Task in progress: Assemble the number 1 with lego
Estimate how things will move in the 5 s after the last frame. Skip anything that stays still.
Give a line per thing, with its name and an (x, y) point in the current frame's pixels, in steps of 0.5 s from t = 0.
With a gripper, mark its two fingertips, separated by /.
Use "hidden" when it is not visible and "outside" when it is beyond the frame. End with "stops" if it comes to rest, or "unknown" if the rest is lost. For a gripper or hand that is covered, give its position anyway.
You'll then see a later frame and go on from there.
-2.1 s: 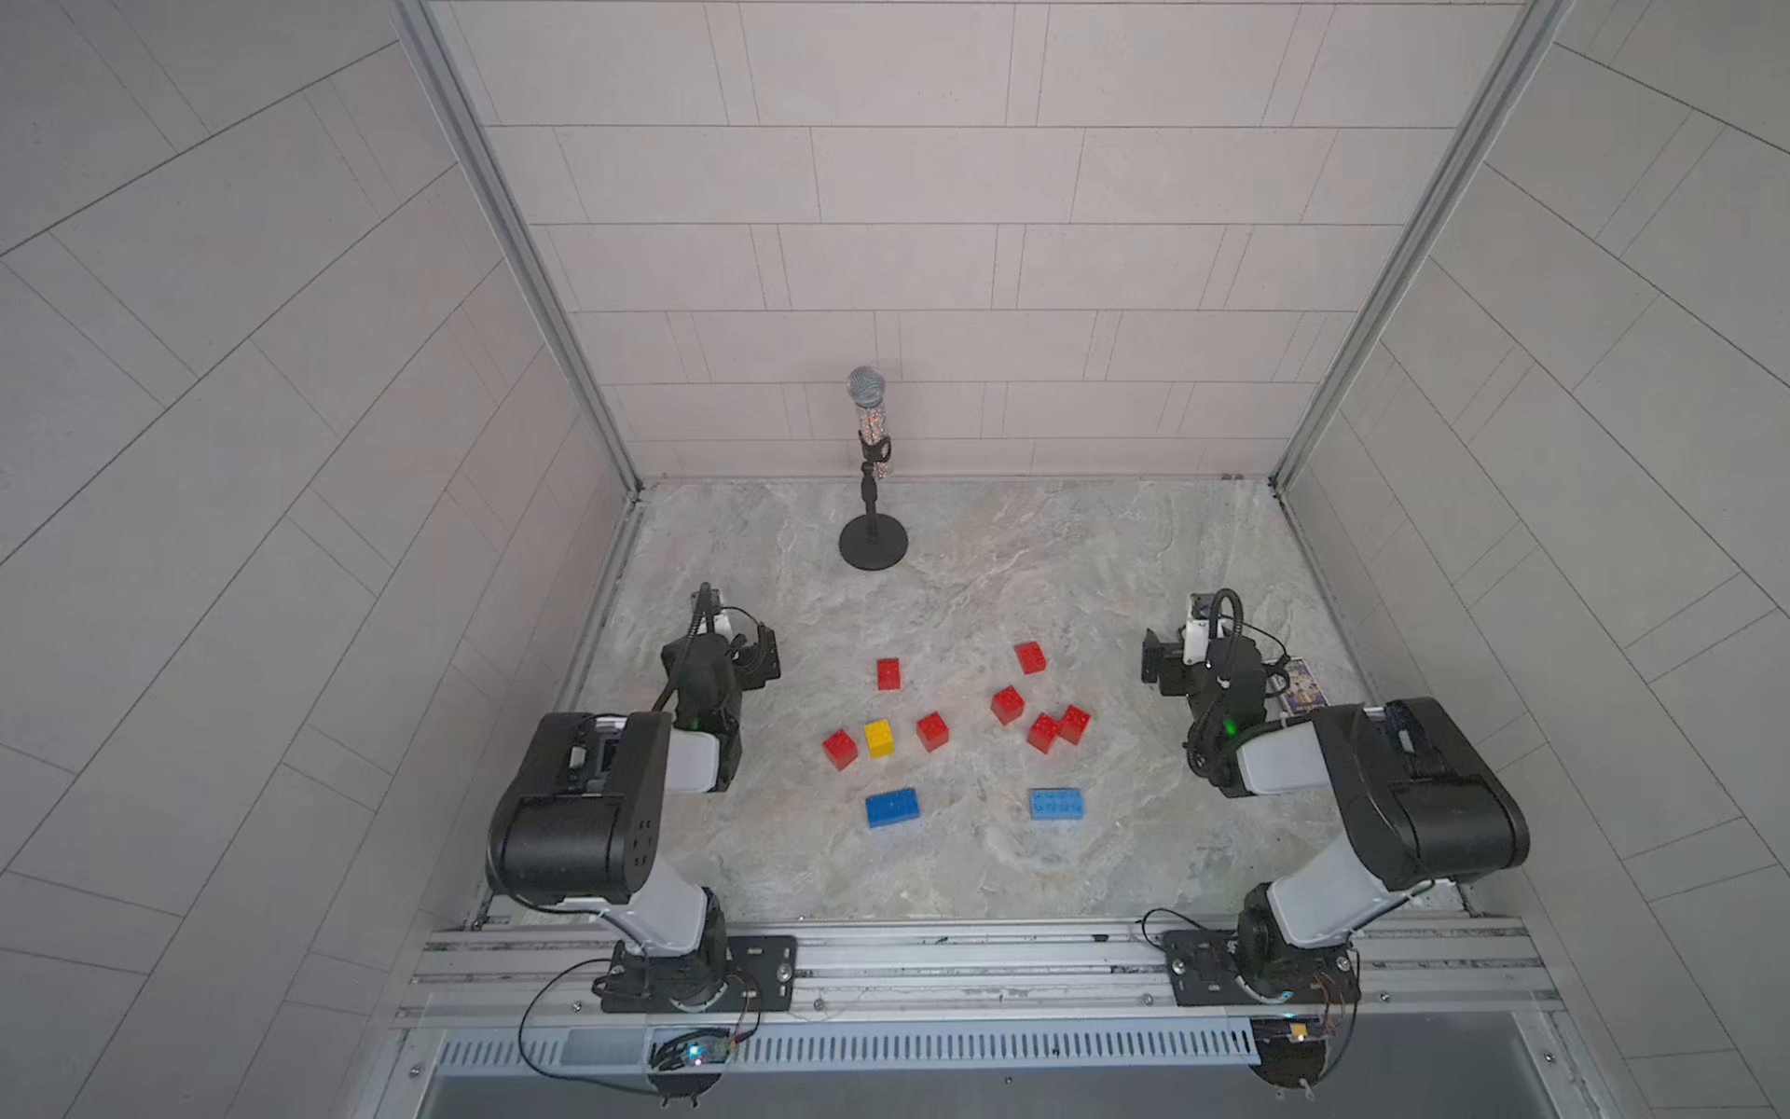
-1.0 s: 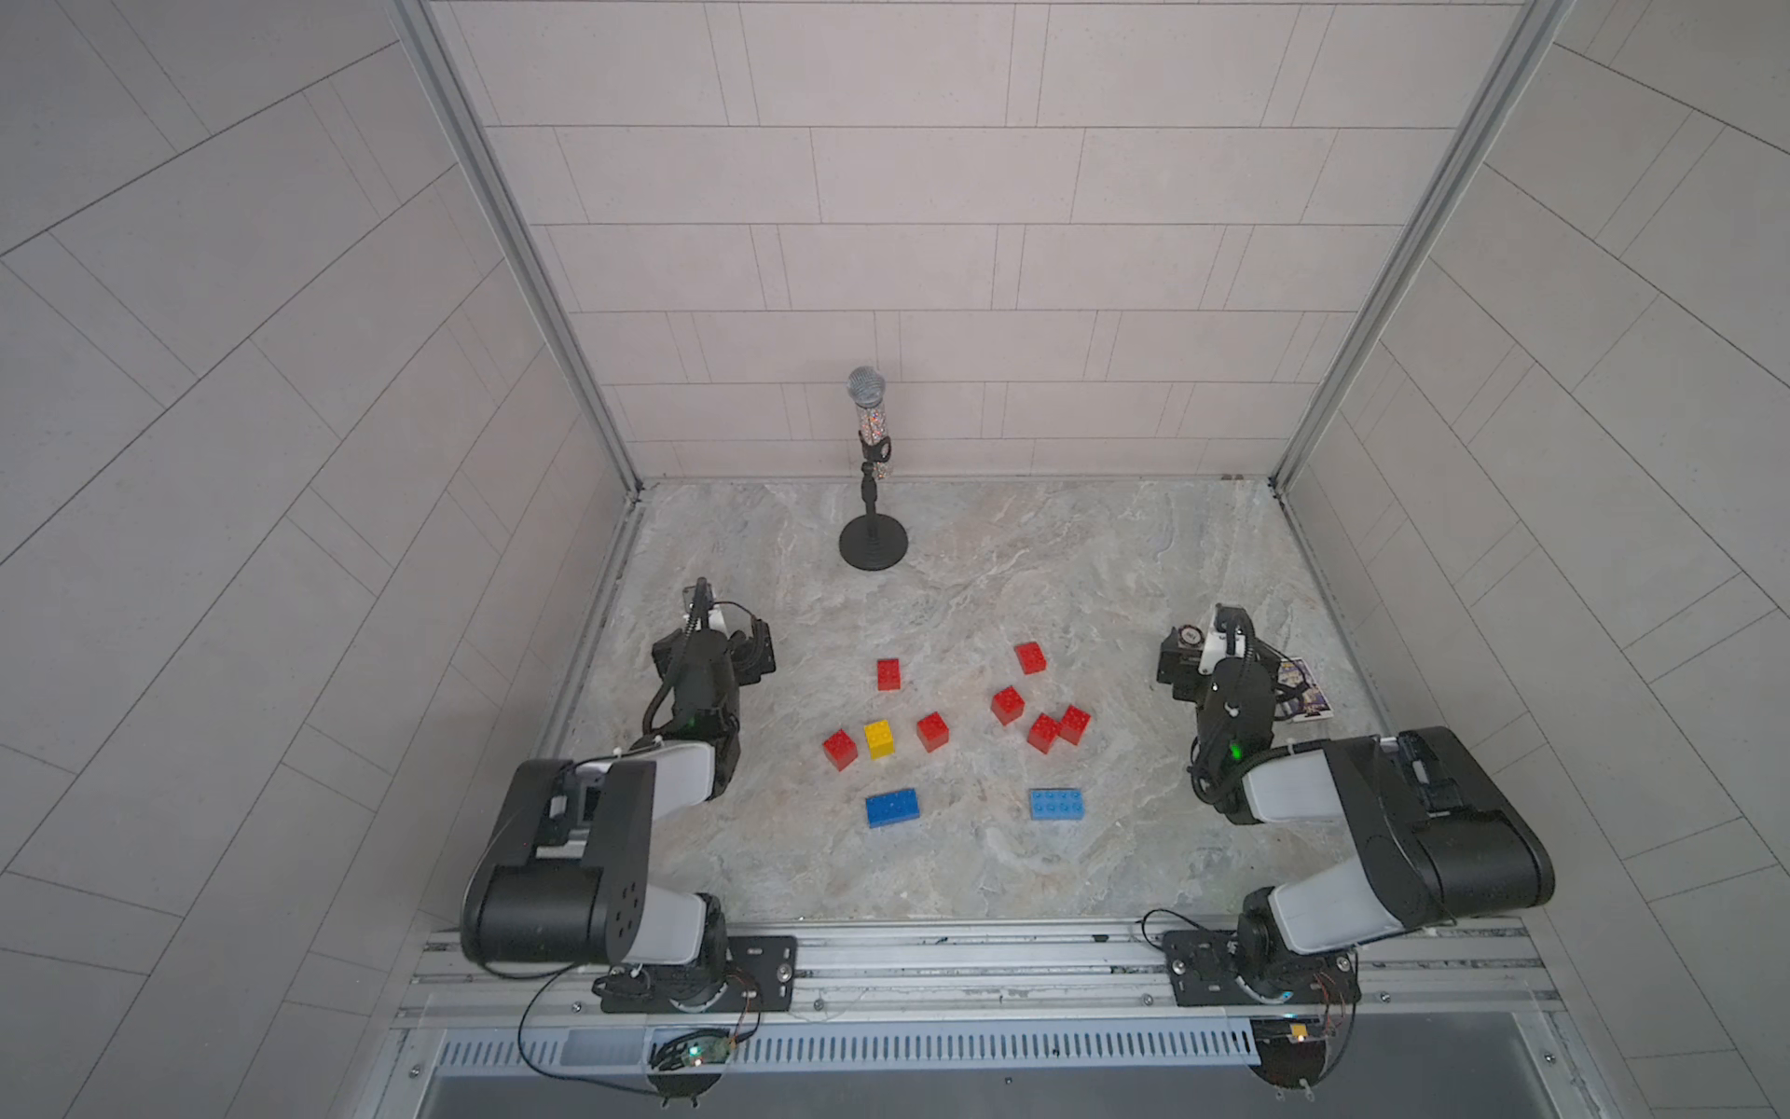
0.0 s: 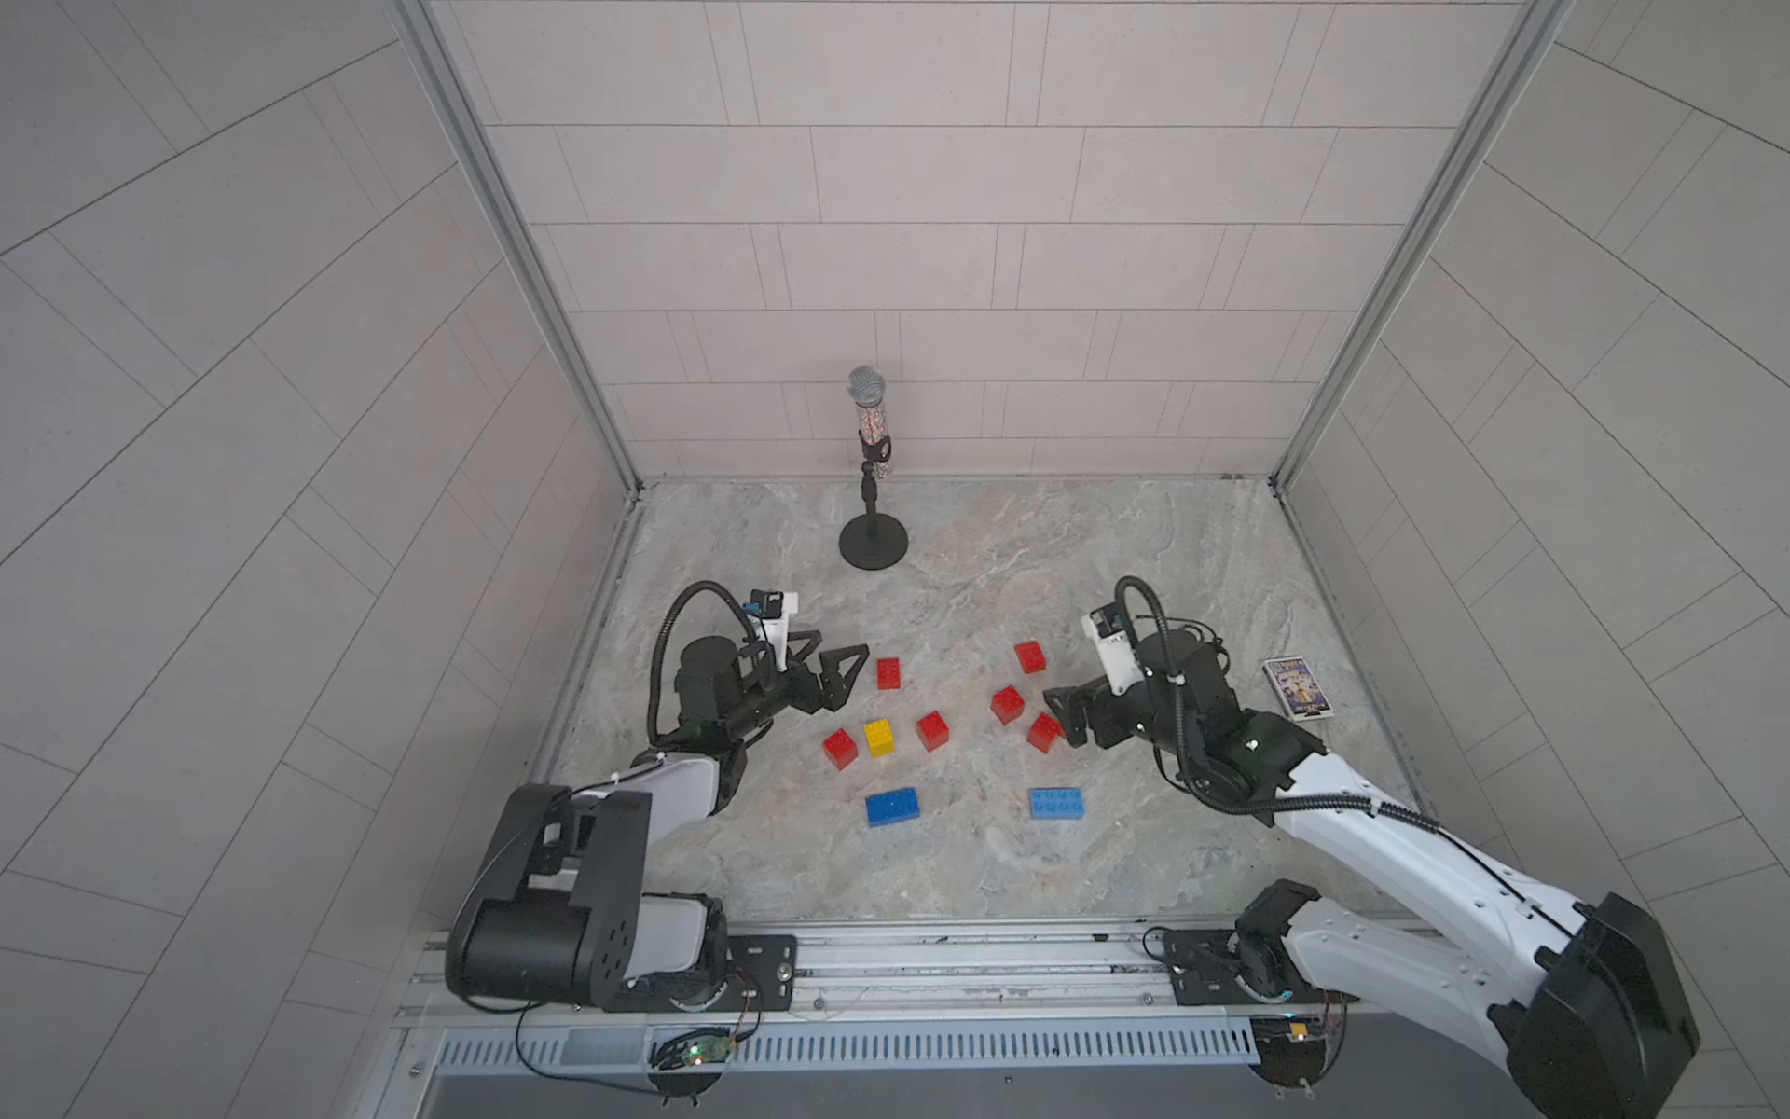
red square lego brick: hidden (1074, 725) (1071, 775) (1071, 781) (1071, 781) (1071, 781) (1071, 781) (1071, 781) (1071, 781) (1071, 781) hidden
right gripper: (1063, 733)/(1046, 694) (1071, 733)/(1057, 697) (1054, 730)/(1063, 688) (1063, 730)/(1068, 688) (1056, 740)/(1033, 705) (1046, 753)/(1016, 722) (1046, 756)/(1019, 728) (1046, 758)/(1024, 733) (1046, 758)/(1024, 733) (1049, 765)/(1026, 740) (1064, 797)/(1038, 772)

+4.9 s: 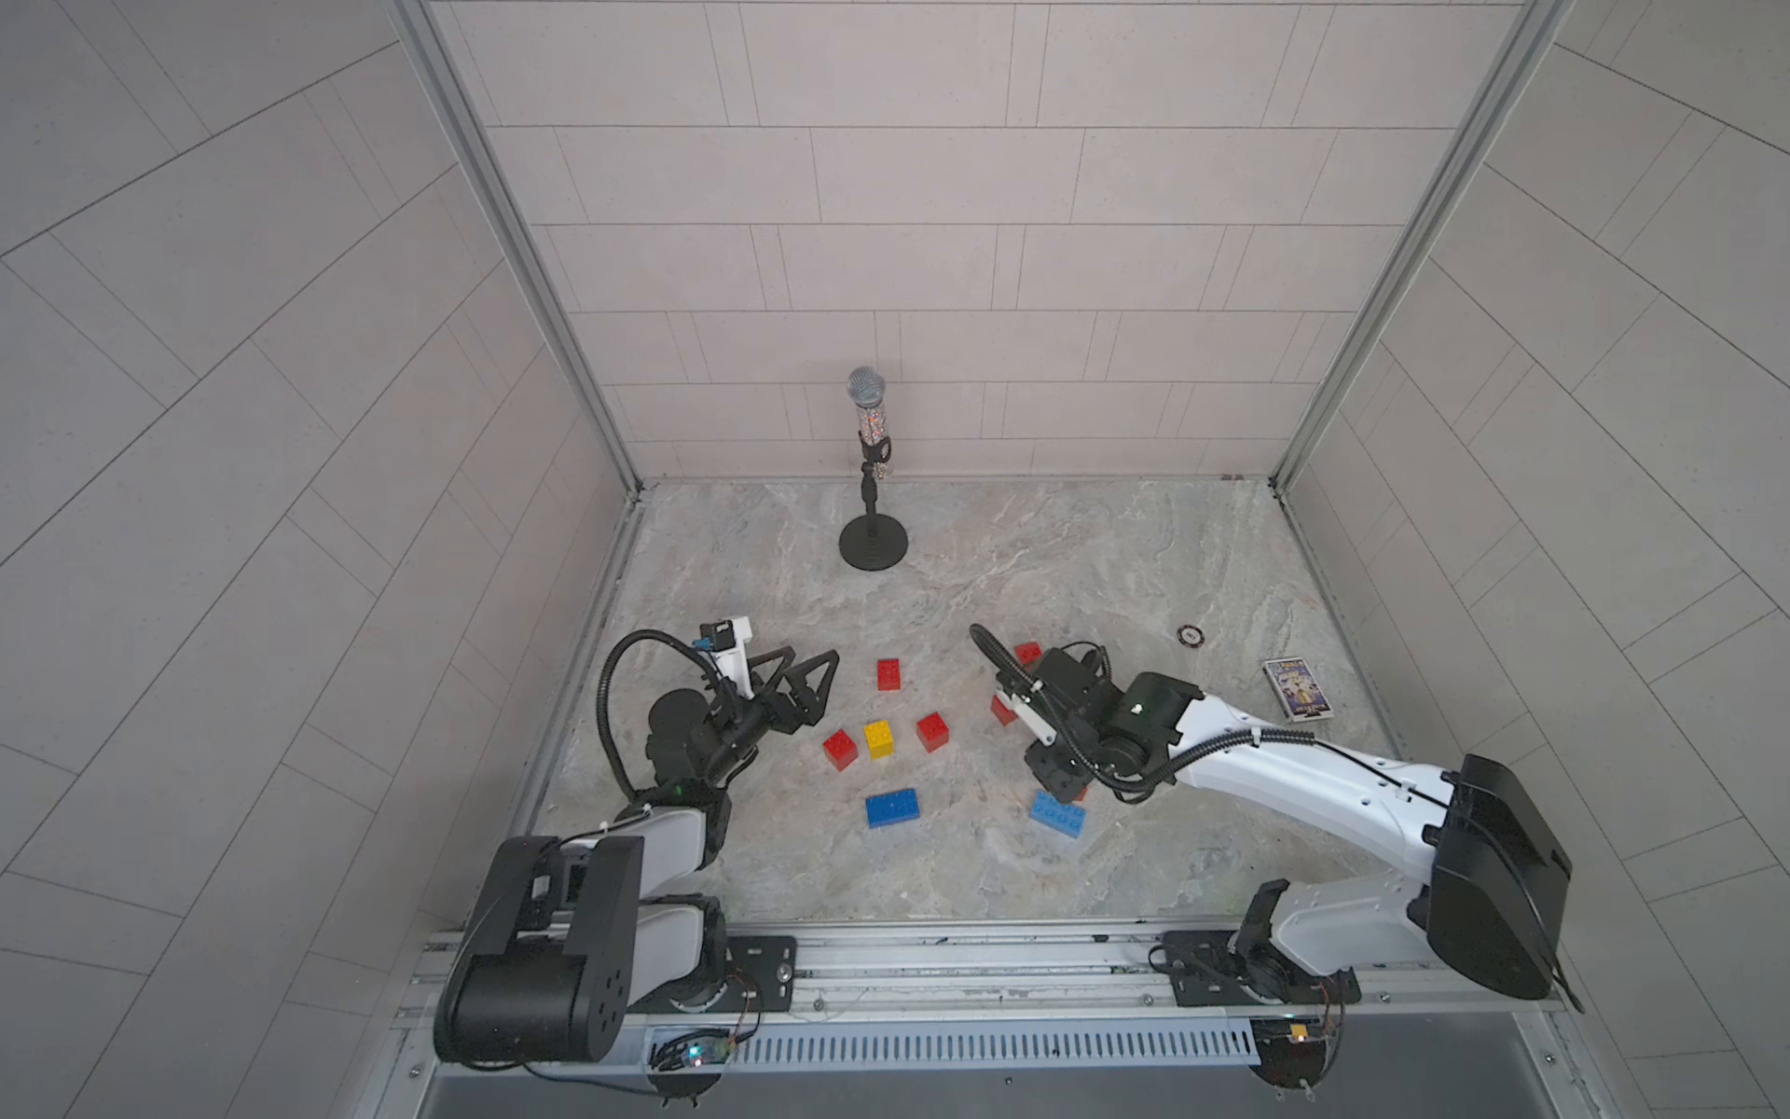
light blue long lego brick: (1057, 814) (1057, 814) hidden (1057, 811) (1057, 811) (1043, 805) (1021, 783) stops
right gripper: (1063, 792)/(1038, 767) (1068, 820)/(1041, 794) (1063, 830)/(1035, 805) (1076, 831)/(1051, 803) (1080, 836)/(1054, 808) (1062, 837)/(1040, 809) (1042, 821)/(1018, 794) (1042, 813)/(1017, 787) (1031, 804)/(1006, 777) stops

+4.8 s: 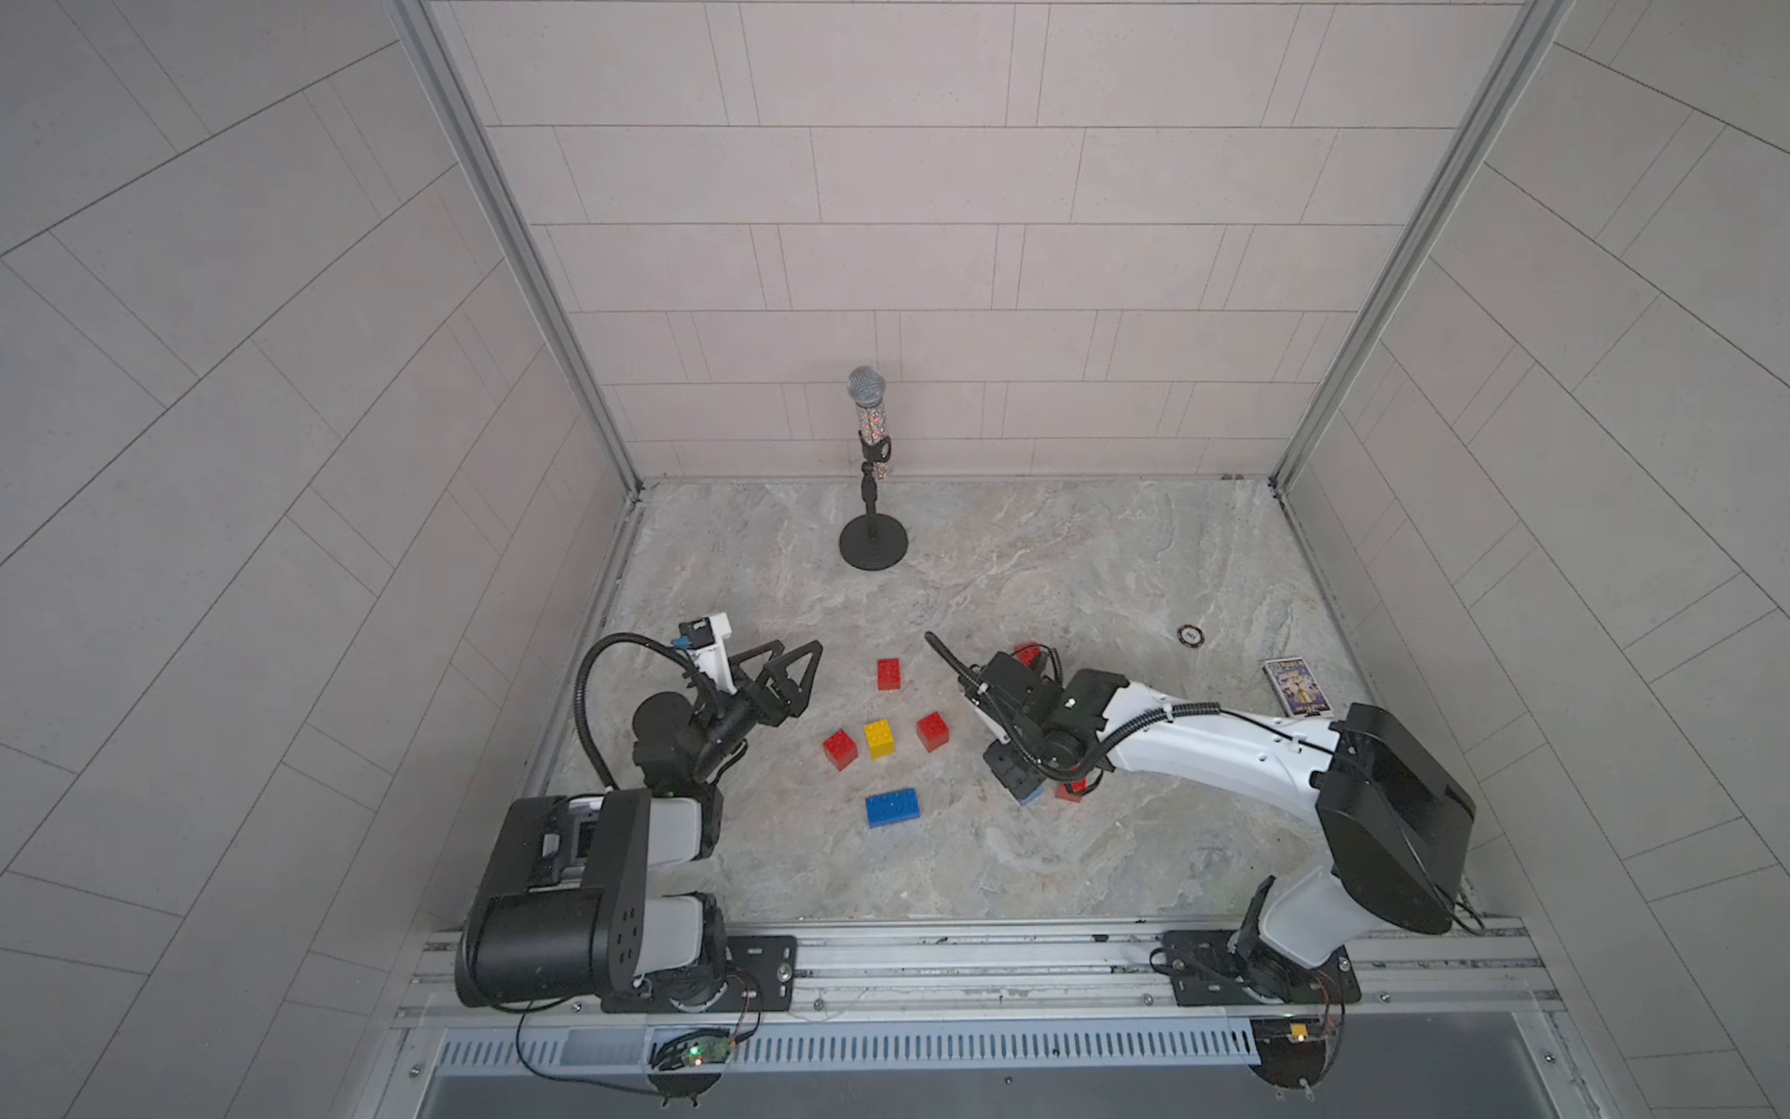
right gripper: (1024, 794)/(998, 767) (1024, 794)/(998, 767) (1024, 794)/(998, 767) (1026, 792)/(1001, 767) (1029, 792)/(1004, 767) (1024, 797)/(998, 769) (1025, 796)/(1000, 769) (1031, 797)/(1005, 770) (1063, 800)/(1029, 761) (1094, 800)/(1082, 755) (1075, 800)/(1064, 755)

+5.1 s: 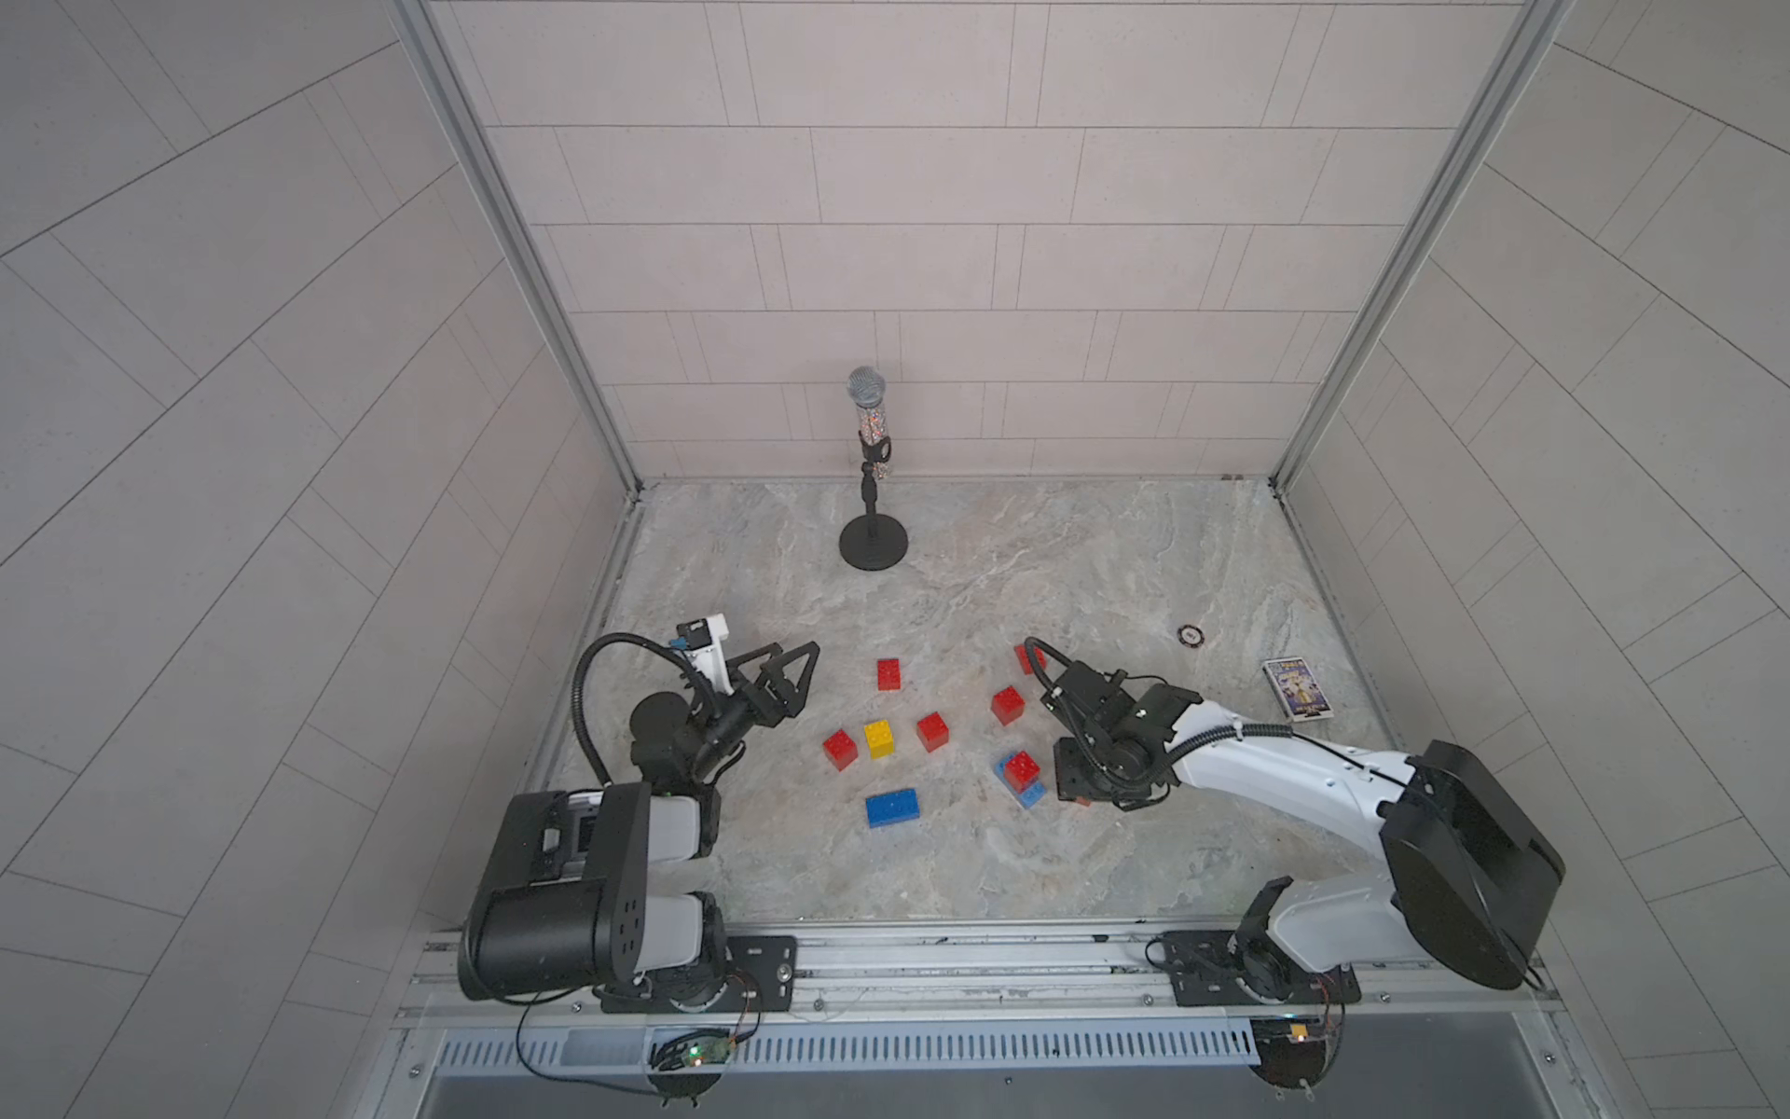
right gripper: (1071, 800)/(1060, 755) (1074, 794)/(1063, 764) (1066, 750)/(1043, 727) (1037, 765)/(1012, 743) stops

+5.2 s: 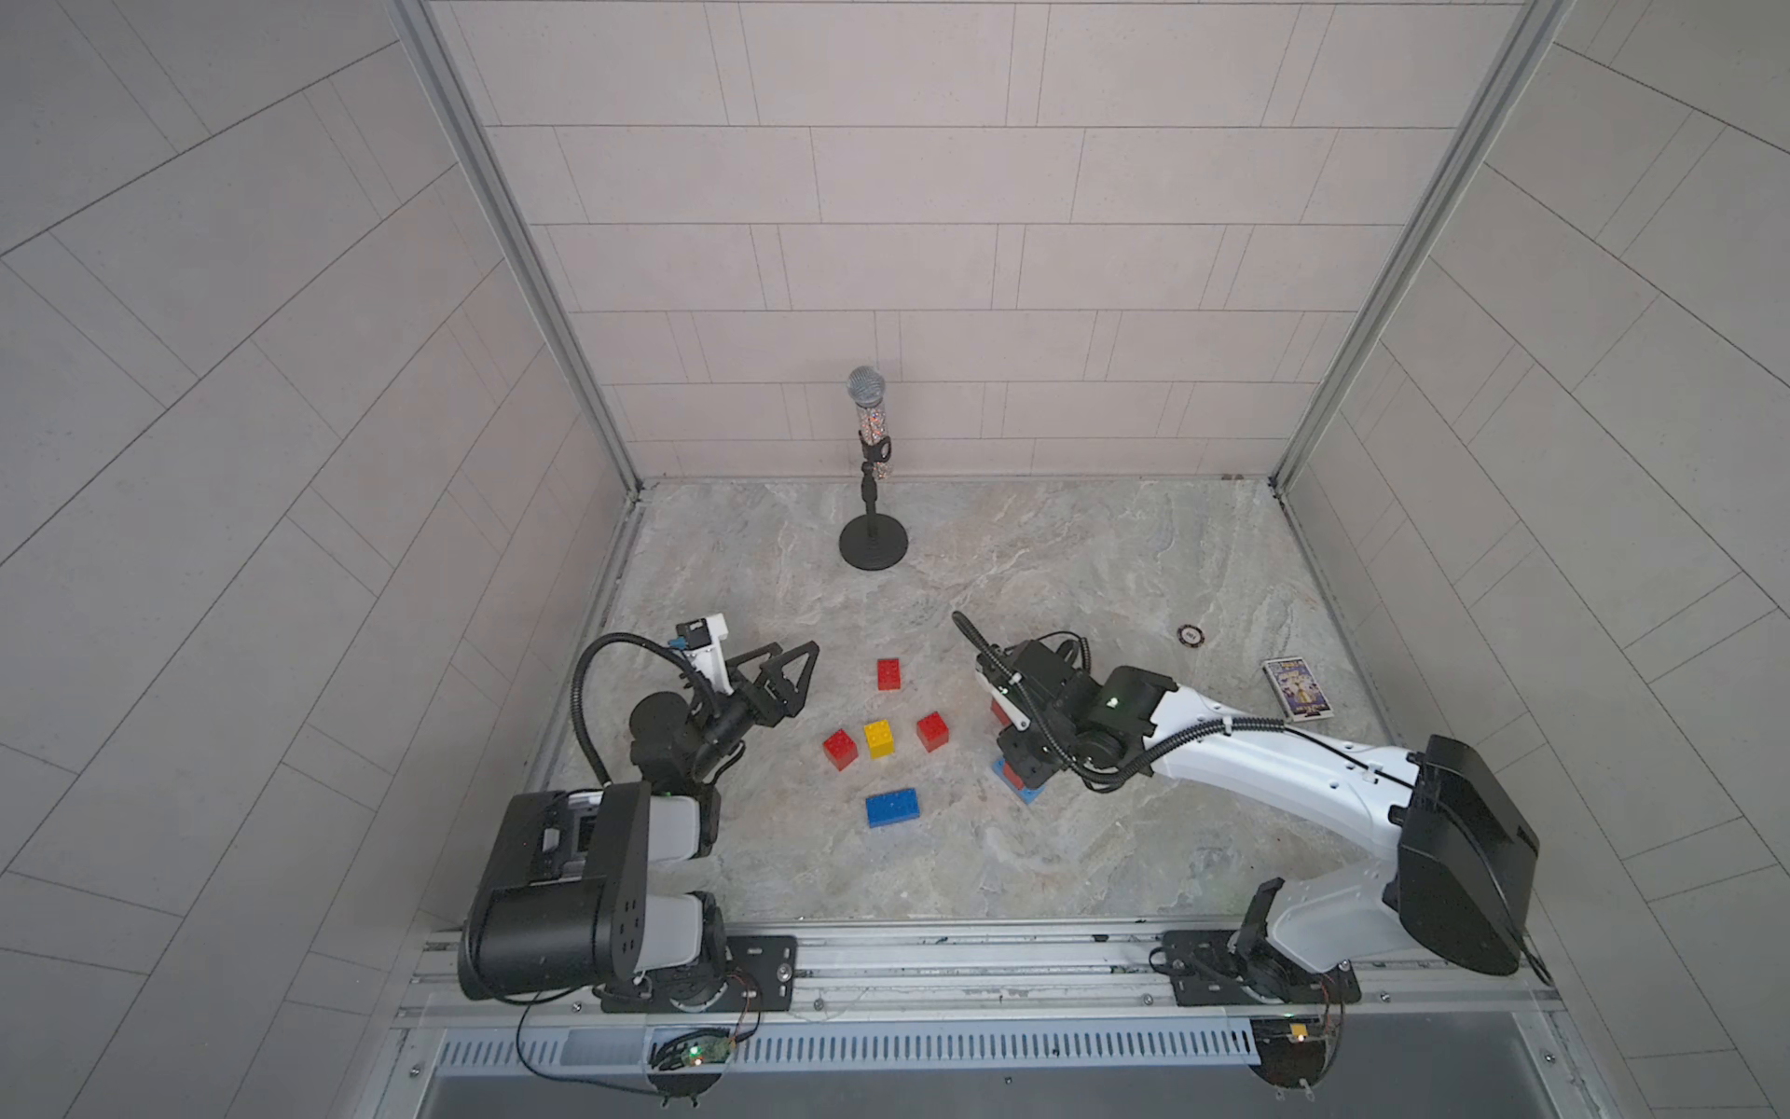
right gripper: (1035, 778)/(1010, 753) (1042, 787)/(1012, 758) (1046, 792)/(1012, 758) (1025, 743)/(994, 710) (1012, 727)/(982, 697) (1010, 723)/(983, 697) (1018, 714)/(995, 691) (1035, 729)/(1011, 704) (1045, 765)/(1017, 739) stops

